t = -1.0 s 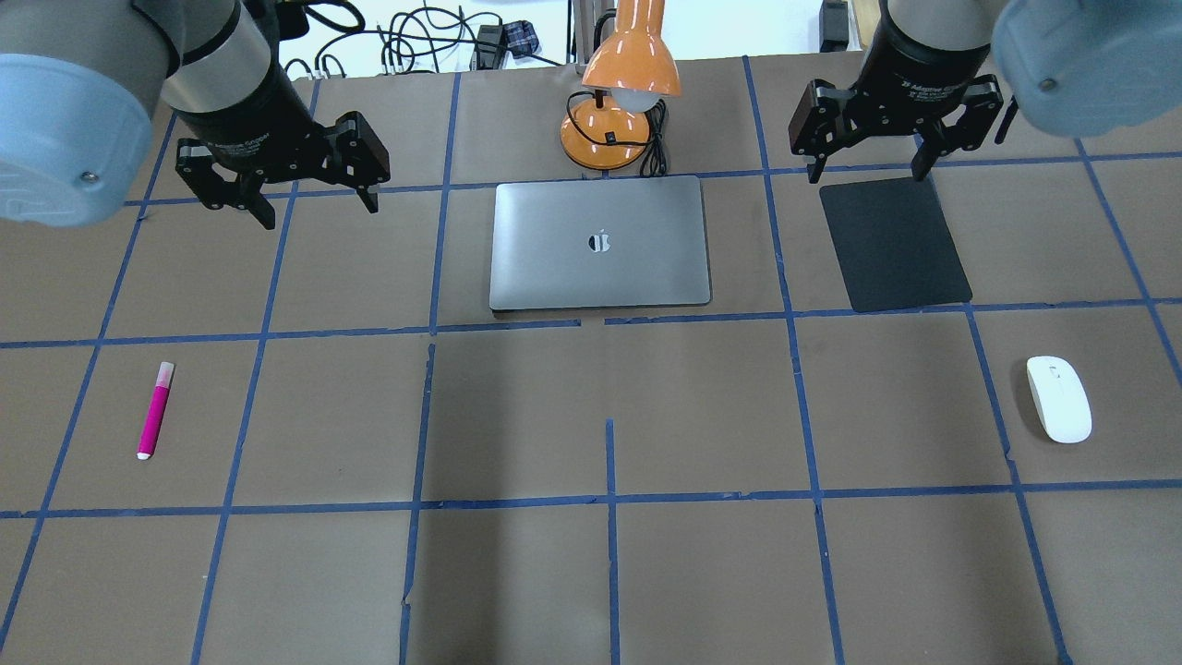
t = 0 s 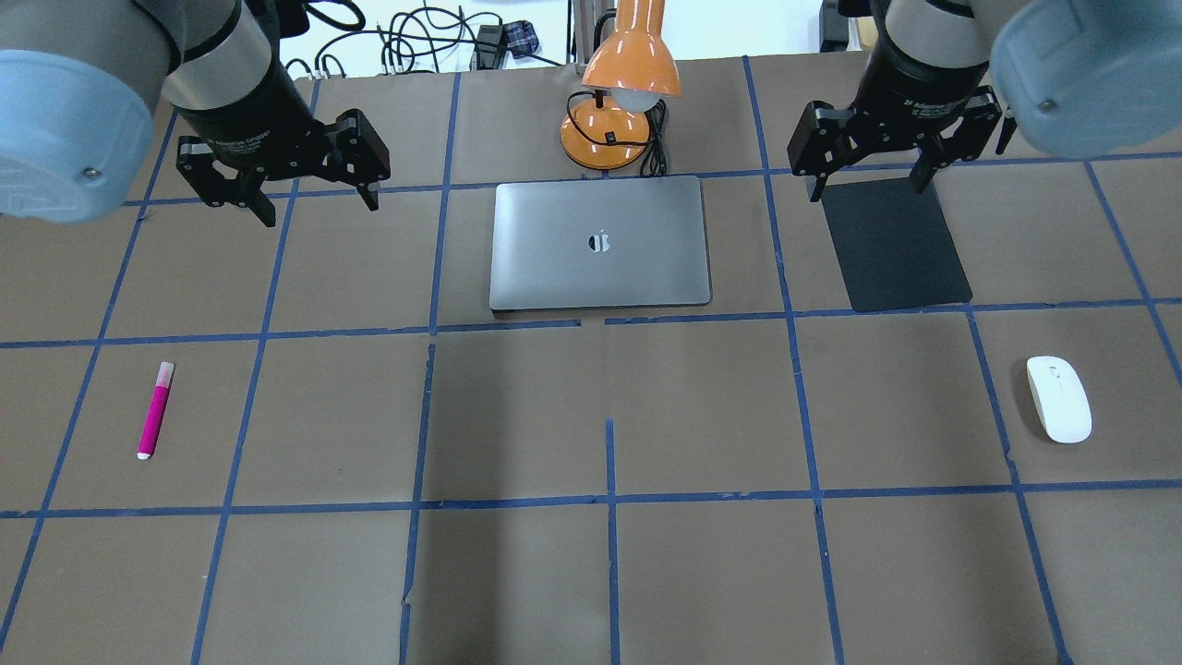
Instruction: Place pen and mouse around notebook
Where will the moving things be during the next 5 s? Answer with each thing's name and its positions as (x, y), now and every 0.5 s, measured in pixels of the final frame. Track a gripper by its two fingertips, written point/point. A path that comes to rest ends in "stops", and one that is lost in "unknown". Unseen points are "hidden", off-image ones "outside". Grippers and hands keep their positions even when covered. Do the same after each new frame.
pink marker pen: (155, 410) (155, 410) (155, 410) (155, 410) (155, 410) (155, 410) (156, 410) (161, 409) (184, 398) (306, 359) (437, 358)
white computer mouse: (1058, 399) (1058, 399) (1058, 399) (1058, 399) (1058, 399) (1058, 399) (1059, 397) (1059, 380) (1045, 315) (946, 240) (907, 228)
robot's left gripper: (277, 219)/(371, 203) (277, 222)/(370, 206) (237, 249)/(330, 235) (140, 312)/(218, 306) (115, 375)/(178, 377) (131, 392)/(184, 393) (152, 397)/(182, 397) (163, 397)/(175, 397) (183, 389)/(195, 387) (307, 352)/(317, 344) (462, 375)/(468, 364)
robot's right gripper: (814, 194)/(909, 187) (818, 211)/(911, 206) (921, 240)/(1017, 245) (1014, 308)/(1097, 313) (1012, 375)/(1084, 382) (1024, 398)/(1097, 400) (1023, 404)/(1093, 403) (1032, 390)/(1078, 388) (1014, 317)/(1061, 315) (909, 241)/(951, 236) (881, 240)/(919, 235)

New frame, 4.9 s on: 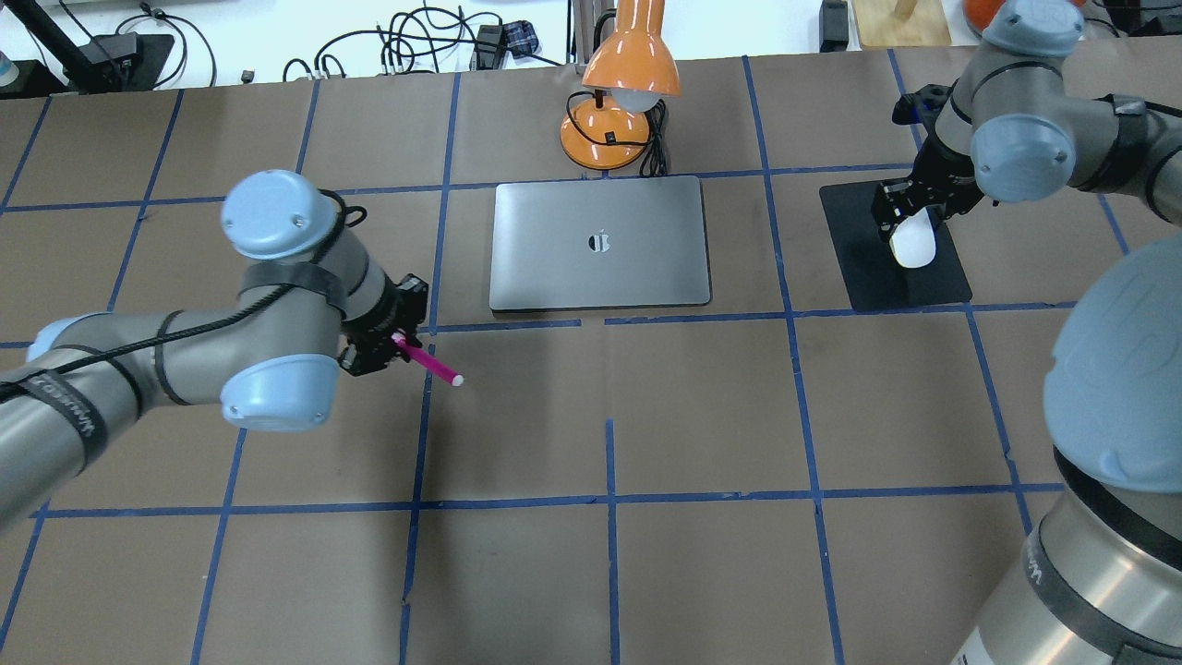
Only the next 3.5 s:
pink marker pen: (419, 355) (551, 377) (592, 386) (604, 381) stops
robot's left gripper: (445, 368)/(452, 357) (537, 387)/(540, 375) (577, 397)/(579, 386) (586, 388)/(588, 376) (571, 384)/(587, 336) (474, 321)/(533, 274) (302, 295)/(392, 264) (245, 287)/(341, 265)
robot's right gripper: (882, 238)/(921, 233) (875, 239)/(926, 232) (879, 201)/(943, 193) (845, 162)/(920, 150) (830, 151)/(919, 140) (835, 150)/(928, 138) (828, 159)/(919, 148) (821, 165)/(913, 158)

